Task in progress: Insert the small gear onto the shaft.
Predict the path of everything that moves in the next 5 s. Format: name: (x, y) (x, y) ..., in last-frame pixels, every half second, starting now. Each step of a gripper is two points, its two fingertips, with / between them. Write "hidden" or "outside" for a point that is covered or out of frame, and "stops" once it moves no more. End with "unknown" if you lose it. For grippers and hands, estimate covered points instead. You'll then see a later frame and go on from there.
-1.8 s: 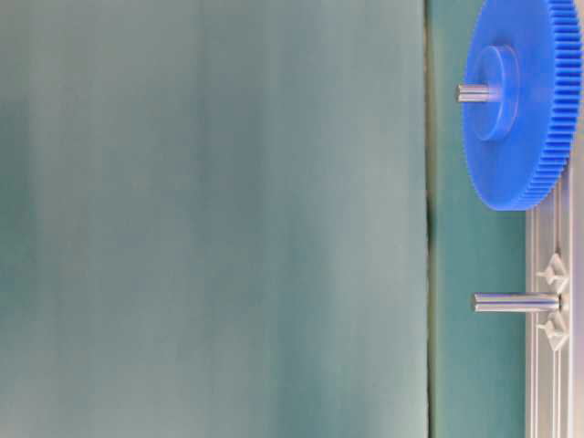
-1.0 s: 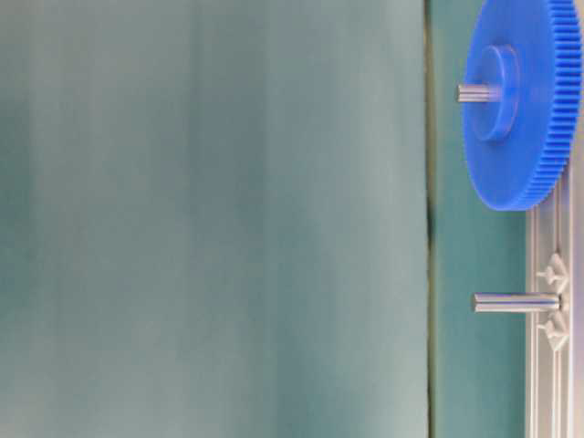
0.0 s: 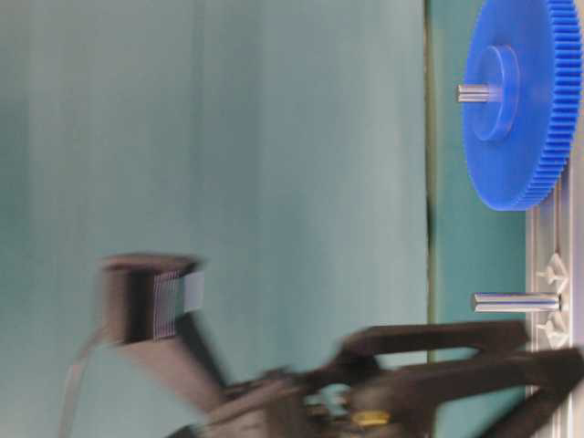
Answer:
small blue gear: hidden hidden hidden hidden hidden hidden hidden (535, 354) (410, 359) (410, 326) (450, 308)
black robot gripper: (582, 363)/(527, 334) (582, 358)/(582, 329) outside outside outside outside outside (532, 387)/(521, 360) (397, 379)/(373, 349) (401, 338)/(377, 312) (442, 317)/(417, 295)

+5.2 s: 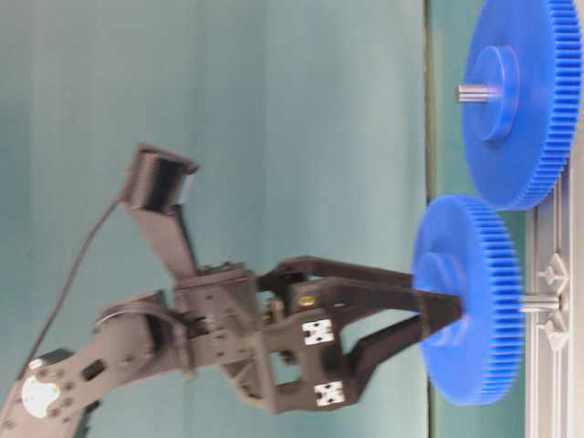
black robot gripper: (461, 308)/(435, 288) (472, 302)/(447, 286) (468, 301)/(446, 288) (467, 307)/(445, 293) (463, 309)/(441, 298) (455, 307)/(436, 301) (467, 280)/(449, 278) (471, 292)/(451, 289) (471, 306)/(449, 302) (472, 304)/(451, 299) (456, 298)/(437, 297)

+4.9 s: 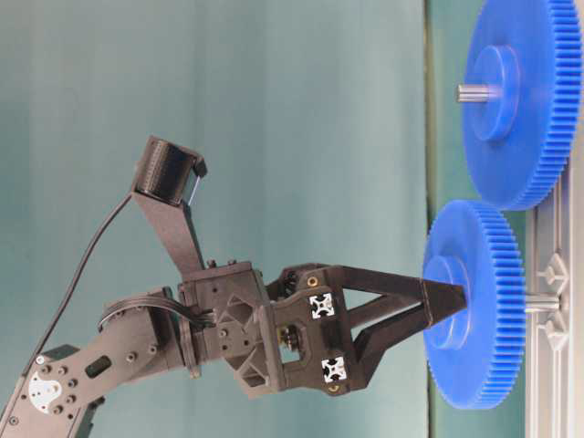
small blue gear: (474, 304) (474, 304) (474, 304) (477, 304) (503, 304) (518, 305) stops
black robot gripper: (465, 297)/(446, 296) (422, 303)/(404, 300) (379, 310)/(361, 305) (358, 311)/(343, 305) (437, 313)/(420, 308) (445, 330)/(430, 324) (338, 369)/(328, 361) (251, 402)/(245, 391) outside outside outside

